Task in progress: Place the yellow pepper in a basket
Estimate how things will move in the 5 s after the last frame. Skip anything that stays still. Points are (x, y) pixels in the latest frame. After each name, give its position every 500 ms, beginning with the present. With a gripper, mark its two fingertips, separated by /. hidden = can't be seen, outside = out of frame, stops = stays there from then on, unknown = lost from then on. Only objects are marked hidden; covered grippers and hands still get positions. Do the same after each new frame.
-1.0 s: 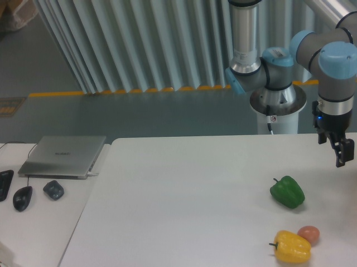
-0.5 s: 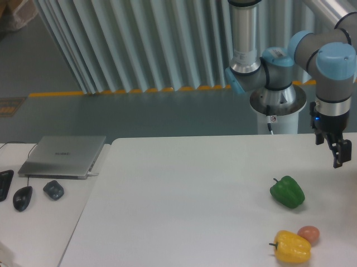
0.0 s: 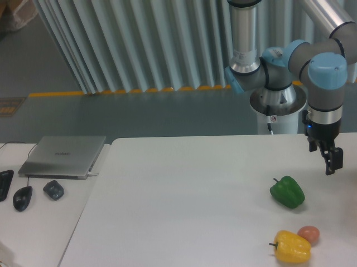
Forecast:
gripper: (330, 173)/(314, 152) (318, 184)/(296, 165) (315, 196)/(291, 180) (301, 219)/(281, 198) (280, 234)/(266, 211) (292, 238)/(276, 216) (299, 246)/(282, 223) (300, 257)/(283, 233) (299, 259)/(283, 235) (301, 259)/(285, 235) (303, 259)/(284, 236)

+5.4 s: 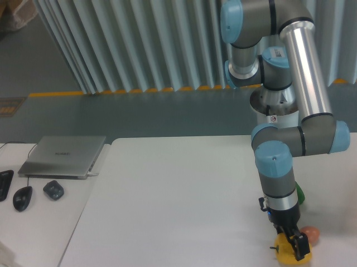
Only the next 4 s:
yellow bell pepper: (293, 249) (294, 229) (301, 200) (319, 173) hidden hidden hidden hidden hidden
gripper: (300, 258)/(285, 241) (299, 245)/(287, 231) (303, 203)/(290, 190) (330, 176)/(317, 163) outside outside outside outside outside

